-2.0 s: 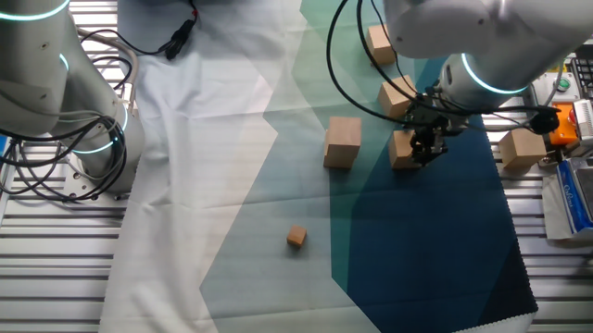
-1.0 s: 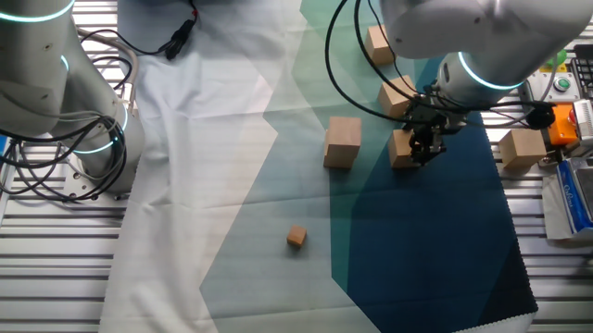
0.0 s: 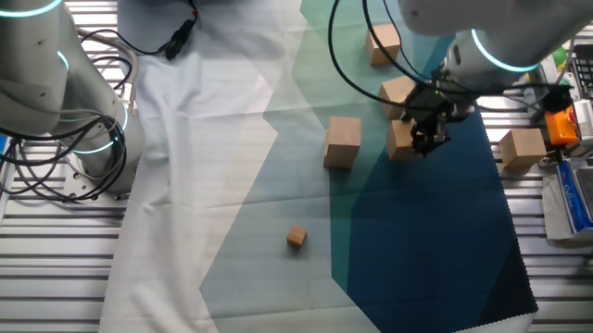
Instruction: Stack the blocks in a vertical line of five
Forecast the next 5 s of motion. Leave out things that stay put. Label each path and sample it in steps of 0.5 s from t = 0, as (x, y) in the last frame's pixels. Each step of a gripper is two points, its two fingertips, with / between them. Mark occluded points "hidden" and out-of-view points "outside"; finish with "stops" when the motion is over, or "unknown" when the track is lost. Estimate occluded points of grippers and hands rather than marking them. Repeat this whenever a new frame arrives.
large wooden cube: (403, 140) (396, 124) (384, 116) (377, 110) (365, 114) (350, 116) (347, 118) stops
gripper: (404, 120)/(410, 146) (398, 105)/(405, 132) (386, 95)/(393, 123) (378, 89)/(386, 117) (365, 94)/(372, 122) (347, 95)/(353, 123) (348, 100)/(353, 128) stops

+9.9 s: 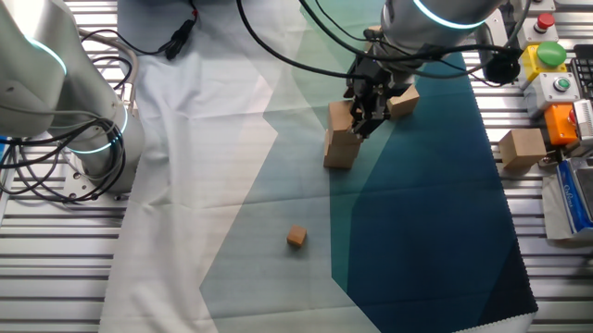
gripper: (349, 98)/(352, 128) (348, 97)/(352, 128) (348, 98)/(353, 127) (347, 98)/(354, 127) (349, 96)/(358, 125) (361, 82)/(374, 120) (390, 64)/(403, 100) (391, 61)/(402, 98) (383, 65)/(389, 102) stops

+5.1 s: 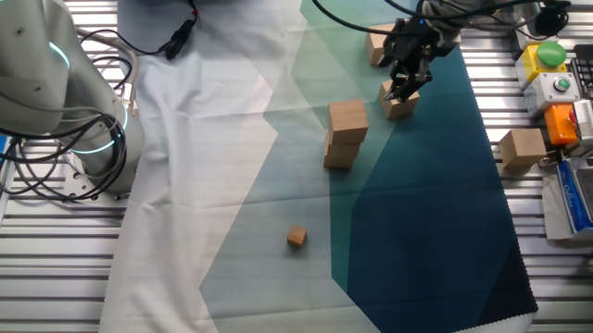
gripper: (383, 62)/(390, 99) (383, 62)/(389, 99) (383, 62)/(390, 99) (386, 57)/(389, 84) (388, 50)/(392, 75) (392, 59)/(398, 84) (398, 63)/(405, 88) (399, 71)/(409, 94) (400, 76)/(411, 98) (400, 77)/(412, 99) (397, 77)/(414, 105)

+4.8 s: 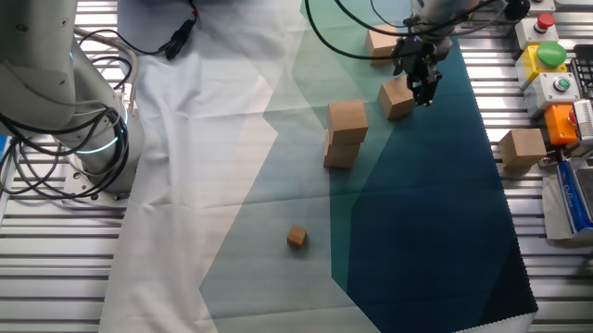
large wooden cube: (398, 98) (398, 98) (398, 97) (399, 97) (394, 91) (388, 79) (375, 70) (365, 70) (358, 72) stops
gripper: (398, 75)/(414, 104) (398, 78)/(414, 107) (400, 83)/(411, 106) (401, 83)/(411, 104) (401, 75)/(410, 98) (394, 64)/(402, 88) (383, 54)/(391, 79) (366, 53)/(376, 79) (362, 54)/(374, 79) stops

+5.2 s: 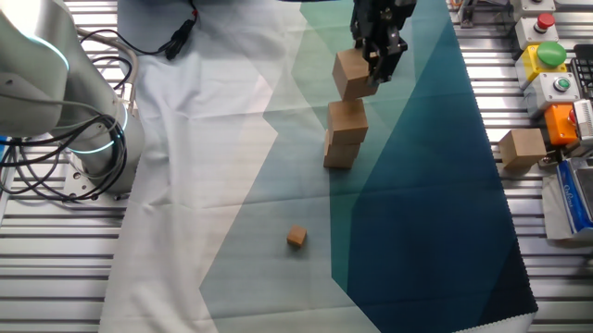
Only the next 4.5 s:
large wooden cube: (356, 74) (354, 73) (352, 91) (354, 99) (349, 105) stops
gripper: (360, 55)/(371, 80) (359, 54)/(369, 80) (357, 69)/(368, 96) (359, 79)/(369, 107) (356, 84)/(364, 113) stops

